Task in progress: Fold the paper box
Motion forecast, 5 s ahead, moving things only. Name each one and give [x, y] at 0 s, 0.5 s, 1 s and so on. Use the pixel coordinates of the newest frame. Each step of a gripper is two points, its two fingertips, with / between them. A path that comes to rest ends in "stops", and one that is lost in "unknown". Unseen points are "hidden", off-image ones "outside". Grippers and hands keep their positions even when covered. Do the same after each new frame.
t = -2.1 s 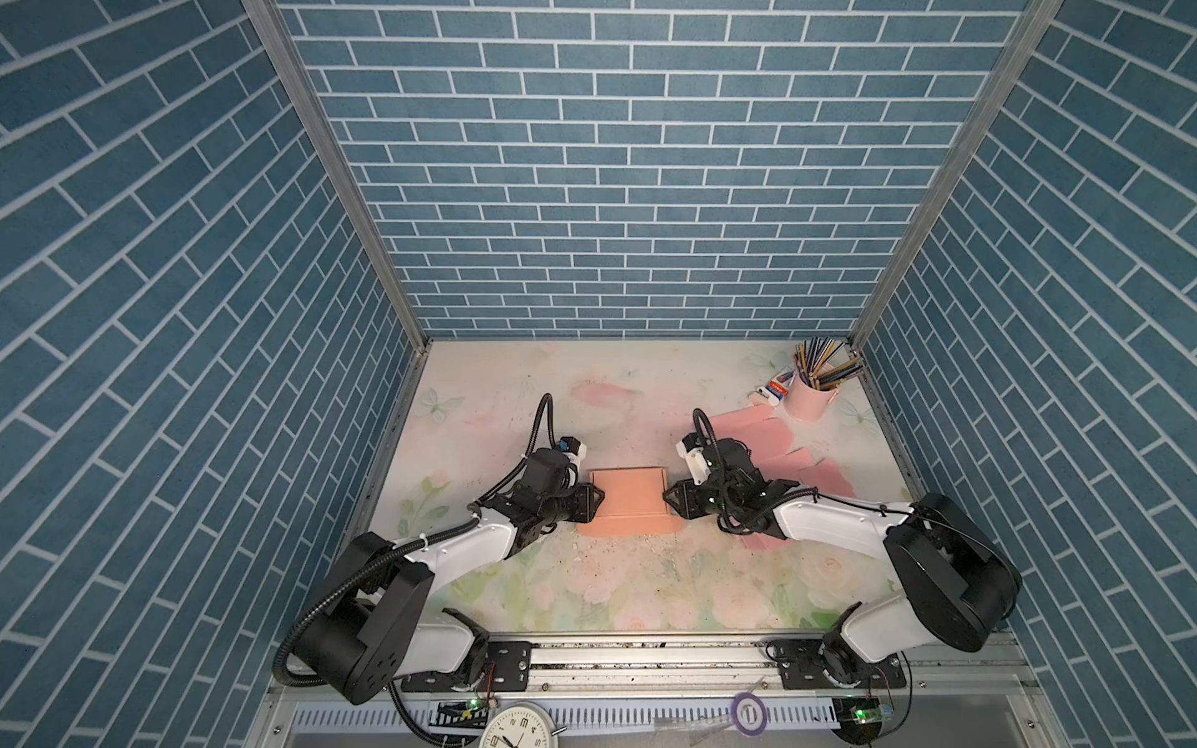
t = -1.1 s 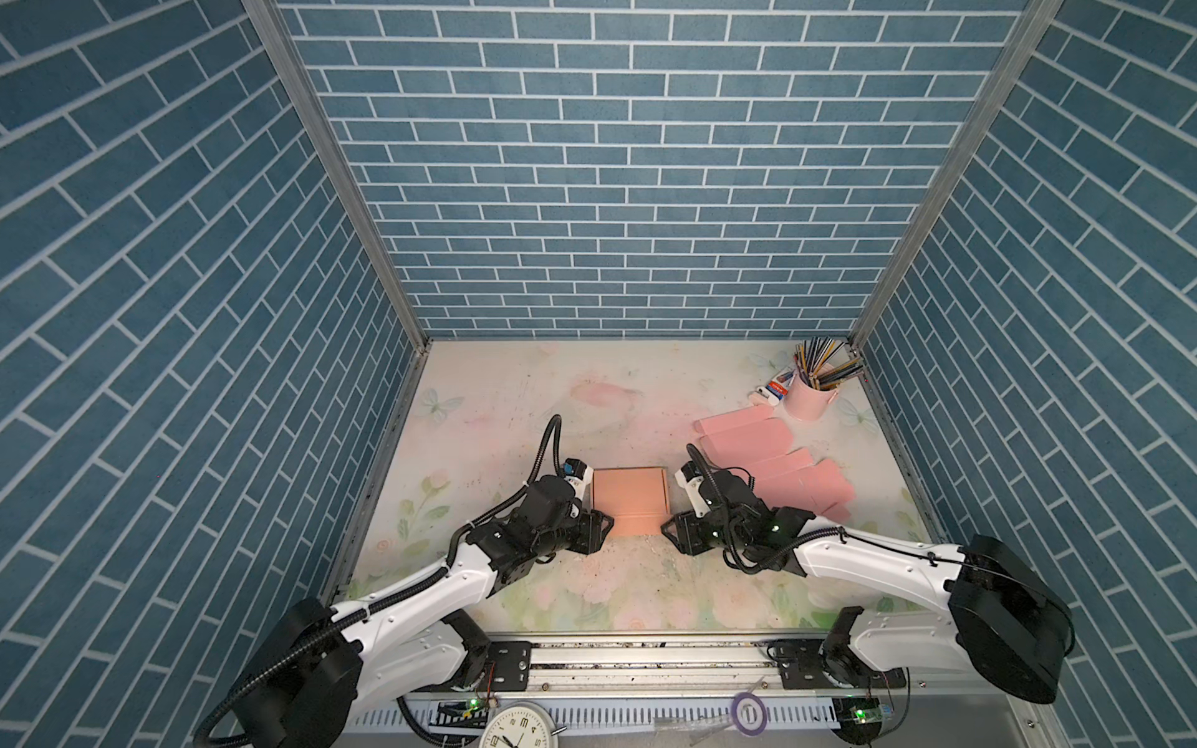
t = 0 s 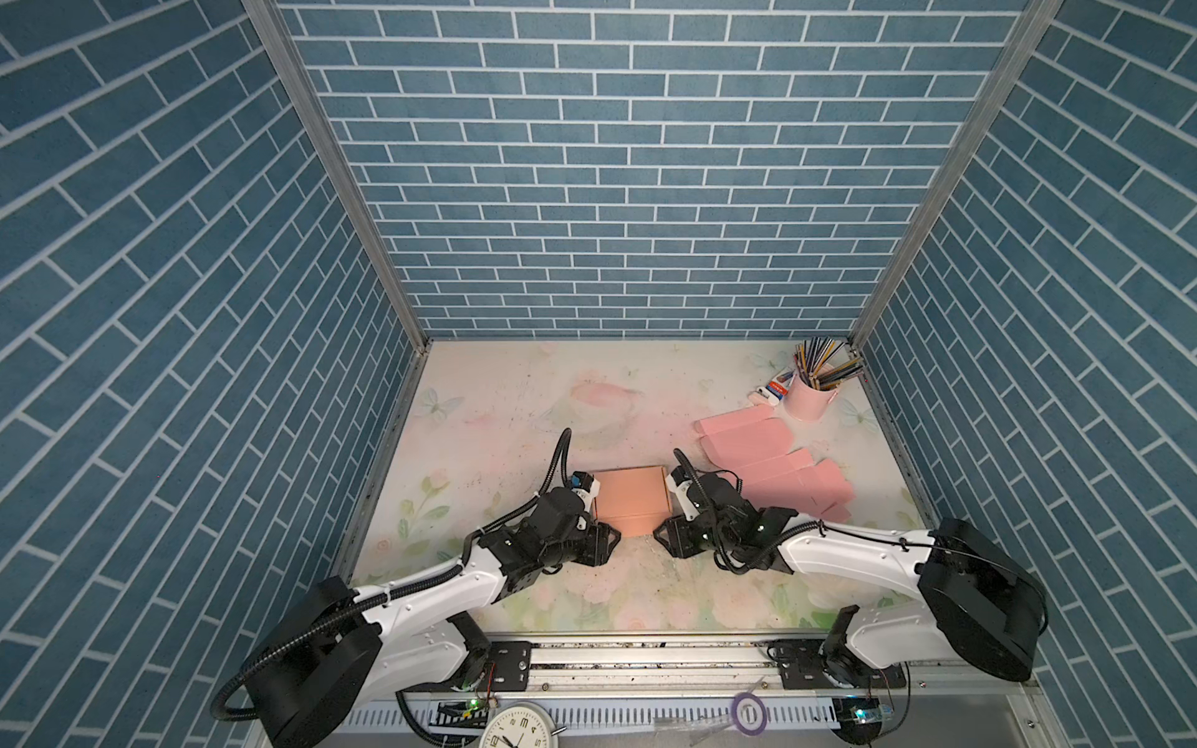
robot's left gripper: [598, 533]/[620, 537] [599, 532]/[618, 536] [599, 532]/[616, 535] [601, 530]/[616, 533] [601, 529]/[615, 532] [595, 529]/[619, 535] [588, 490]/[613, 494] [598, 491]/[618, 494] [594, 499]/[616, 502] [583, 469]/[612, 471] [590, 458]/[617, 459]
robot's right gripper: [654, 535]/[672, 529] [657, 535]/[675, 529] [660, 534]/[677, 529] [661, 533]/[678, 528] [663, 533]/[679, 528] [663, 532]/[680, 528] [664, 530]/[680, 526] [665, 525]/[681, 521] [668, 518]/[684, 515] stops

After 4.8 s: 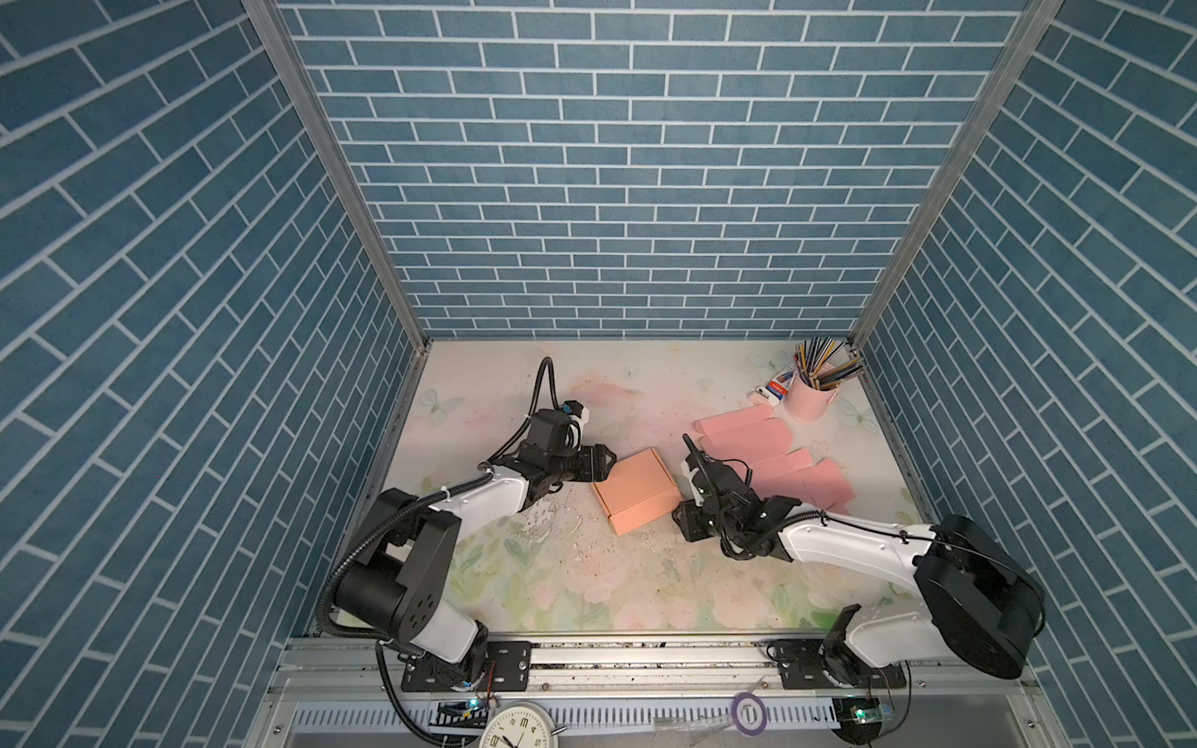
robot's left gripper: [587, 457]/[615, 458] [594, 456]/[620, 456] [598, 460]/[622, 461] [600, 470]/[622, 470] [600, 481]/[622, 482] [597, 494]/[619, 494] [596, 502]/[619, 503] [581, 494]/[608, 496] [596, 531]/[626, 538] [607, 549]/[637, 557] [607, 540]/[638, 544]
robot's right gripper: [674, 515]/[688, 512] [664, 501]/[677, 498] [662, 511]/[674, 507] [653, 508]/[664, 505] [648, 511]/[658, 507] [643, 517]/[653, 512] [652, 526]/[662, 522] [665, 515]/[678, 511] [653, 476]/[677, 471] [637, 460]/[660, 456] [629, 468]/[651, 462]

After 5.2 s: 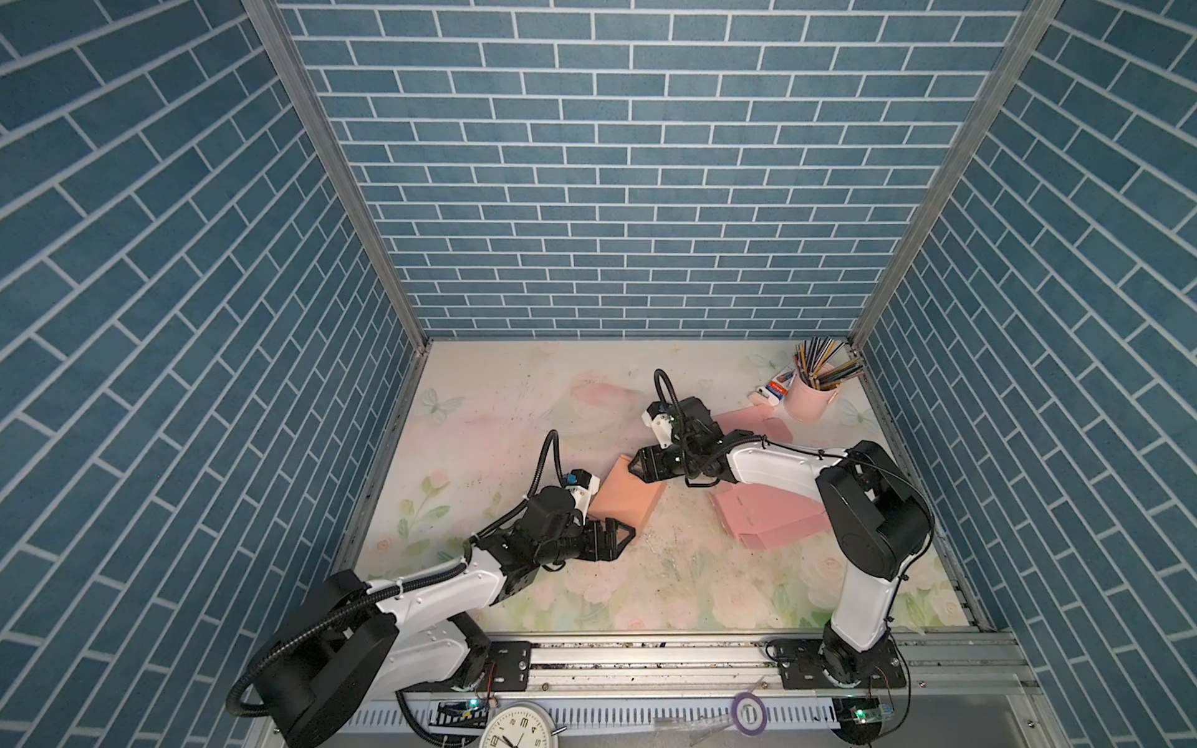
orange folded paper box: [623, 496] [621, 496] [614, 488] [604, 479] [598, 461] [599, 434] [600, 414] stops
robot's left gripper: [604, 530]/[634, 533] [595, 524]/[625, 524] [582, 514]/[611, 512] [574, 503]/[604, 499] [564, 476]/[594, 470] [569, 448]/[597, 441] [572, 418]/[598, 410] [571, 413]/[599, 405] [560, 415]/[588, 406] [556, 421]/[585, 411] [560, 426]/[589, 418]
robot's right gripper: [629, 469]/[651, 464] [637, 485]/[658, 479] [628, 496]/[650, 490] [618, 480]/[640, 474] [611, 459]/[631, 455] [614, 433]/[632, 431] [615, 408]/[632, 408] [614, 410]/[633, 410] [618, 417]/[637, 417] [614, 416]/[632, 417] [620, 411]/[640, 411]

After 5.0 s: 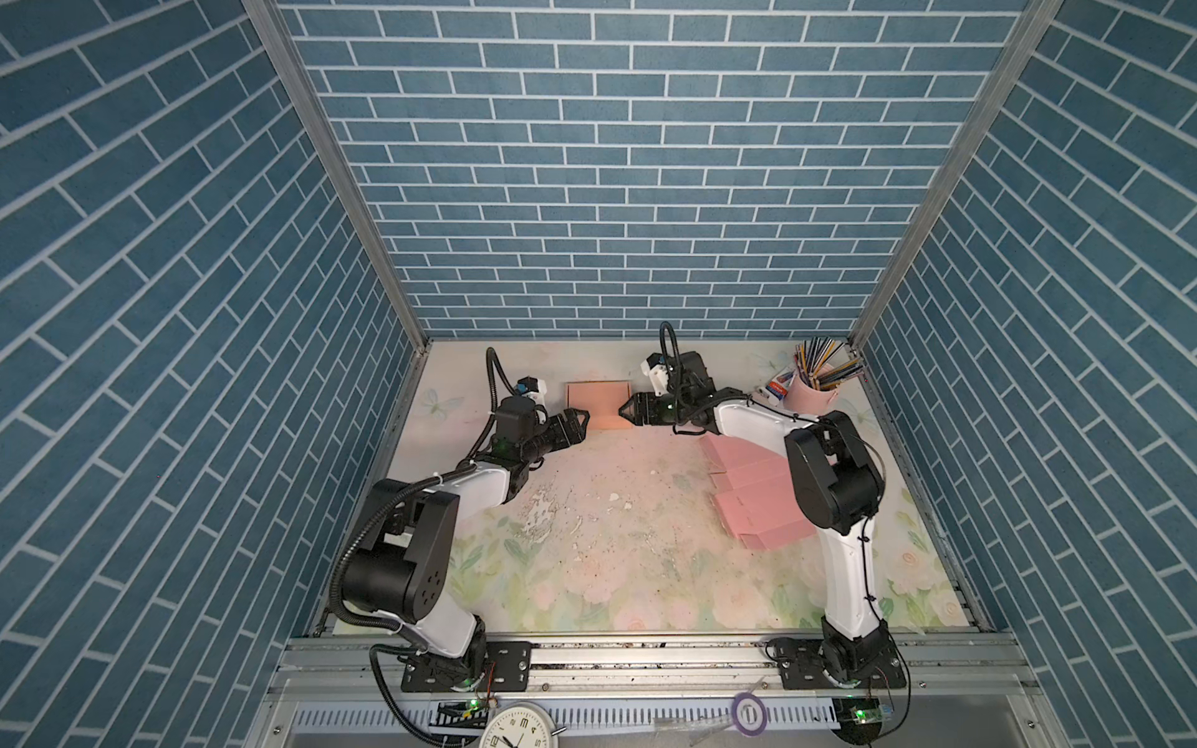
pink flat paper box blank: [769, 477] [769, 477] [769, 477] [769, 477] [764, 476] [747, 475] [707, 478] [679, 487] [660, 497] [644, 504] [633, 508]
robot's left gripper: [558, 423]/[588, 414] [577, 454]/[608, 453] [577, 472]/[608, 475] [575, 479]/[605, 481] [575, 482]/[606, 483] [573, 475]/[602, 474] [560, 472]/[582, 466] [574, 440]/[592, 434] [583, 427]/[601, 421] [587, 412]/[605, 406] [564, 421]/[584, 414]
robot's right gripper: [618, 412]/[638, 412] [660, 444]/[686, 440] [699, 510]/[725, 502] [711, 520]/[729, 513] [720, 520]/[726, 518] [710, 520]/[711, 520] [691, 538]/[692, 537] [675, 559]/[676, 558] [664, 573]/[665, 572] [658, 585]/[658, 584] [640, 585]/[642, 581]

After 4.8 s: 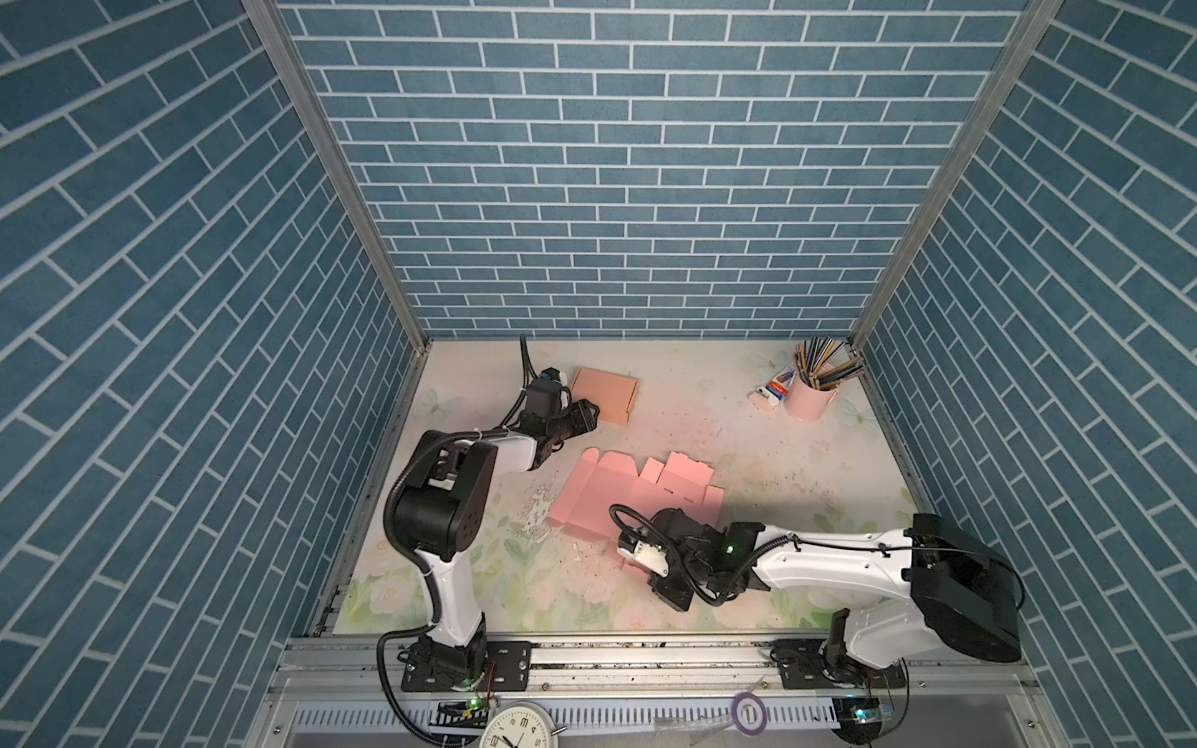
robot's left gripper: [577, 415]/[597, 409] [557, 440]/[579, 433] [568, 461]/[592, 458] [596, 479]/[621, 481] [610, 481]/[635, 487] [610, 483]/[636, 489] [609, 483]/[634, 489] [592, 505]/[618, 510] [588, 519]/[613, 524] [591, 523]/[615, 527] [598, 527]/[622, 532]
robot's right gripper: [650, 585]/[650, 583] [640, 583]/[644, 573] [636, 558]/[654, 542] [677, 538]/[699, 537] [703, 539]/[723, 543] [694, 535]/[711, 539] [686, 528]/[698, 530] [694, 520]/[698, 521] [696, 511]/[702, 512] [696, 518]/[699, 519] [696, 509]/[696, 509]

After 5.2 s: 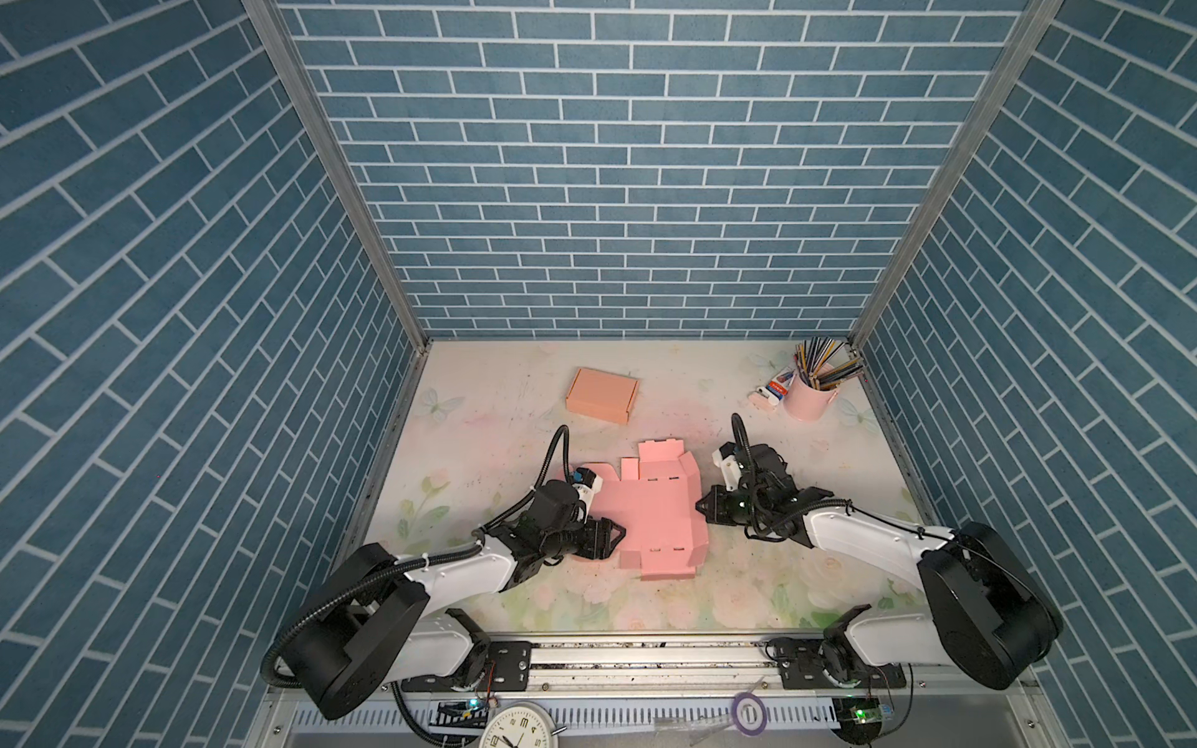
pink flat paper box blank: [636, 511] [638, 509] [638, 507] [634, 513] [626, 527] stops
robot's left gripper: [601, 527]/[625, 533] [600, 525]/[623, 531] [596, 523]/[619, 528] [596, 522]/[619, 527] [622, 488]/[623, 488] [640, 454]/[640, 454] [647, 446]/[648, 446] [647, 455]/[647, 455] [645, 456]/[645, 456] [653, 446]/[653, 447] [656, 454]/[656, 454]

